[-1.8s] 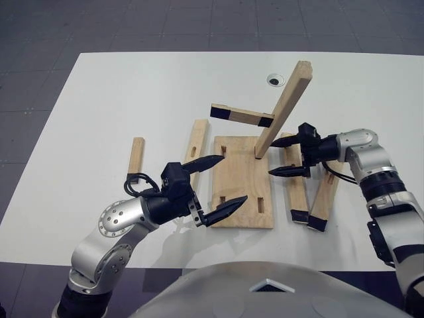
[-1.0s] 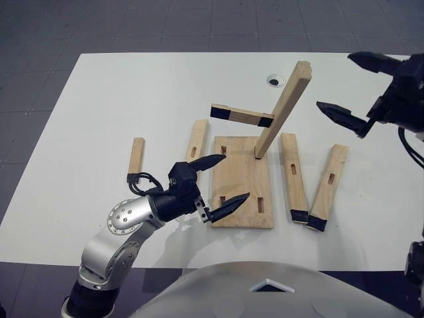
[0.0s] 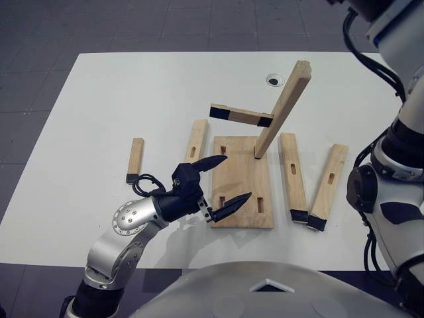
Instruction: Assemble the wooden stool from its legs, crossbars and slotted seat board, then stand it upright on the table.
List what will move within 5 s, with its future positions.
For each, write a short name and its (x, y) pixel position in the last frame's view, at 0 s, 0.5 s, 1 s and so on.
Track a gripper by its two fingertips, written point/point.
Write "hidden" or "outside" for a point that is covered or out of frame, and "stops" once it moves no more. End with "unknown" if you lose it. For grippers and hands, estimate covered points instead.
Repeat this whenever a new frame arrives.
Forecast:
wooden stool leg: (328, 187) (328, 187) (328, 187) (328, 187) (328, 187) (328, 187) (327, 187) (359, 151) (381, 87) (285, 113) (188, 160)
left gripper: (227, 156)/(252, 193) (227, 156)/(252, 193) (228, 158)/(253, 194) (228, 159)/(255, 196) (229, 159)/(259, 198) (229, 158)/(260, 197) (227, 157)/(258, 196) (225, 156)/(255, 194) (218, 149)/(242, 188) (221, 148)/(227, 195) (230, 151)/(220, 211)
right gripper: outside (249, 26)/(292, 9) (278, 88)/(323, 78) (308, 149)/(355, 147) (315, 180)/(355, 178) (311, 189)/(344, 187) (315, 191)/(342, 189) (346, 161)/(371, 163) (363, 119)/(393, 115) (294, 163)/(318, 139) (237, 213)/(248, 178)

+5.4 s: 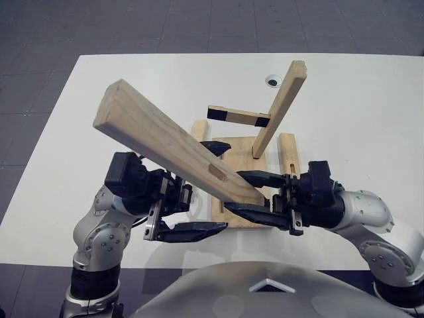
wooden stool leg: (182, 150) (168, 152) (171, 155) (174, 158) (180, 167) (172, 168) (166, 145) (172, 123) (180, 120) (185, 121) (188, 124)
left gripper: (231, 146)/(228, 225) (237, 157)/(233, 219) (236, 163)/(233, 213) (235, 168)/(234, 207) (235, 173)/(233, 205) (225, 168)/(225, 198) (208, 144)/(211, 170) (203, 125)/(207, 147) (207, 123)/(210, 142) (210, 121)/(213, 139) (212, 126)/(214, 144)
right gripper: (223, 204)/(236, 172) (216, 209)/(228, 175) (218, 211)/(228, 177) (219, 214)/(229, 180) (223, 213)/(231, 182) (237, 229)/(241, 174) (260, 223)/(267, 170) (270, 217)/(281, 173) stops

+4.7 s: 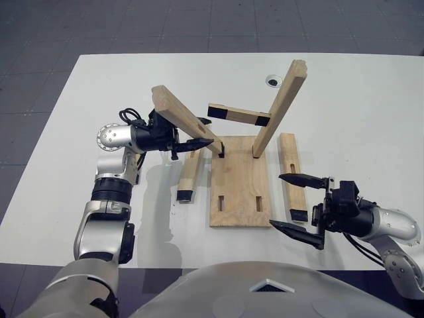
slotted wooden seat board: (239, 180) (239, 185) (240, 189) (238, 190) (239, 189) (240, 193) stops
wooden stool leg: (281, 108) (282, 113) (284, 118) (283, 119) (283, 118) (284, 121) stops
wooden crossbar with black ends: (238, 115) (239, 119) (240, 124) (240, 125) (240, 125) (240, 128) stops
wooden stool leg: (187, 121) (188, 126) (189, 131) (193, 125) (193, 121) (197, 120) stops
left gripper: (211, 122)/(214, 140) (213, 128)/(214, 147) (215, 134)/(214, 154) (217, 132)/(215, 150) (216, 129)/(215, 146) (213, 129)/(218, 146) stops
right gripper: (269, 221)/(278, 176) (269, 216)/(280, 172) (270, 211)/(281, 167) (267, 213)/(279, 168) (266, 212)/(278, 167) (264, 213)/(275, 167) (235, 189)/(255, 155) (225, 137)/(250, 122) (232, 79)/(254, 73) (236, 91)/(251, 87) (239, 104)/(252, 101)

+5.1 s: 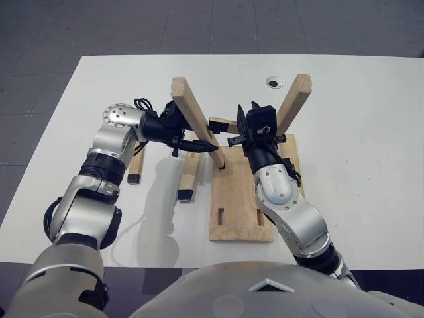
slotted wooden seat board: (240, 193) (240, 193) (240, 193) (243, 193) (243, 193) (244, 193) (244, 193) (244, 193) (245, 193) (246, 192) (249, 196)
wooden stool leg: (284, 121) (285, 121) (285, 121) (288, 121) (288, 121) (289, 121) (290, 121) (290, 121) (290, 120) (290, 120) (294, 124)
wooden crossbar with black ends: (240, 129) (241, 129) (241, 129) (243, 129) (244, 129) (244, 130) (244, 131) (244, 131) (245, 131) (245, 131) (249, 135)
wooden stool leg: (197, 122) (198, 121) (198, 121) (201, 121) (201, 121) (201, 121) (201, 121) (202, 120) (203, 119) (203, 119) (206, 123)
left gripper: (214, 131)/(219, 148) (215, 129)/(219, 147) (215, 129)/(219, 147) (216, 129)/(221, 146) (217, 129)/(222, 146) (217, 129)/(222, 146) (217, 129)/(223, 146) (217, 128)/(223, 145) (218, 128)/(224, 145) (218, 127)/(224, 144) (222, 131)/(227, 149)
right gripper: (239, 104)/(252, 101) (235, 105)/(248, 101) (266, 0)/(290, 0) (252, 109)/(265, 108) (249, 109)/(262, 107) (242, 108)/(255, 107) (240, 111)/(253, 109) (238, 73)/(252, 71) (276, 38)/(297, 37) (325, 6)/(353, 6) outside

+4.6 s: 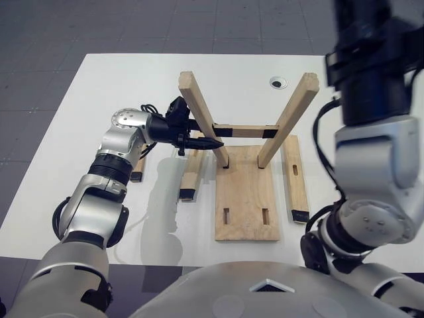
slotted wooden seat board: (246, 192) (249, 196) (253, 201) (248, 199) (244, 198) (241, 197) (242, 197) (244, 197) (249, 198) (263, 197) (278, 193)
wooden stool leg: (290, 120) (295, 125) (301, 129) (297, 128) (293, 126) (290, 125) (293, 126) (300, 128) (307, 129) (312, 122) (314, 111)
wooden crossbar with black ends: (245, 131) (250, 136) (254, 142) (251, 140) (247, 138) (244, 136) (247, 136) (254, 135) (261, 136) (265, 136) (269, 133)
wooden stool leg: (203, 119) (207, 125) (211, 131) (207, 127) (203, 124) (201, 123) (204, 121) (211, 118) (219, 118) (222, 124) (226, 130)
wooden stool leg: (193, 160) (193, 160) (193, 160) (180, 159) (168, 157) (160, 156) stops
wooden stool leg: (294, 178) (294, 178) (294, 178) (294, 178) (294, 178) (294, 178) (294, 178) (294, 178) (294, 178) (298, 177) (307, 175)
left gripper: (219, 127)/(224, 144) (222, 132)/(228, 151) (226, 136)/(232, 158) (211, 145)/(220, 167) (197, 153)/(208, 177) (171, 141)/(192, 161) (175, 127)/(206, 139) (139, 108)/(173, 116) (157, 107)/(190, 119) (191, 121)/(222, 136) (196, 131)/(227, 144)
right gripper: (335, 0)/(364, 0) outside outside outside outside (354, 100)/(395, 105) (311, 122)/(358, 123) (340, 127)/(386, 132) (333, 132)/(379, 138) (317, 127)/(362, 131) (307, 124)/(351, 124)

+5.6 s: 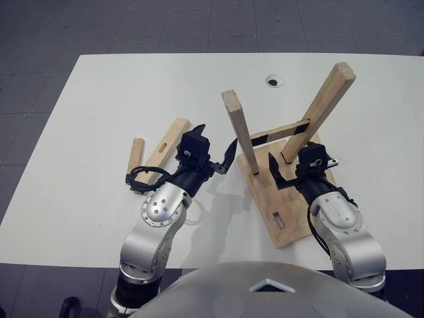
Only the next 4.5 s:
slotted wooden seat board: (285, 191) (285, 191) (285, 191) (287, 193) (275, 194) (252, 194) (251, 187) (265, 175) (270, 174) (270, 174)
wooden stool leg: (319, 112) (319, 112) (319, 112) (322, 114) (307, 115) (276, 115) (286, 110) (315, 104) (321, 103) (321, 103)
wooden crossbar with black ends: (280, 133) (280, 133) (280, 133) (282, 135) (267, 136) (237, 136) (244, 126) (273, 114) (279, 113) (279, 113)
wooden stool leg: (240, 131) (240, 131) (240, 131) (244, 133) (227, 135) (195, 136) (204, 120) (235, 100) (241, 99) (241, 99)
left gripper: (205, 125)/(237, 138) (193, 122)/(226, 133) (186, 136)/(219, 141) (169, 136)/(204, 138) (157, 132)/(192, 133) (152, 134)/(187, 134) (151, 134)/(187, 134) (151, 134)/(187, 135) (157, 124)/(194, 126) (171, 80)/(213, 89)
right gripper: (269, 152)/(310, 142) (278, 153)/(317, 138) (299, 169)/(332, 146) (313, 197)/(337, 167) (301, 209)/(324, 178) (276, 204)/(303, 178) (273, 199)/(306, 178) (283, 192)/(322, 178) (288, 188)/(328, 174) (278, 187)/(315, 173)

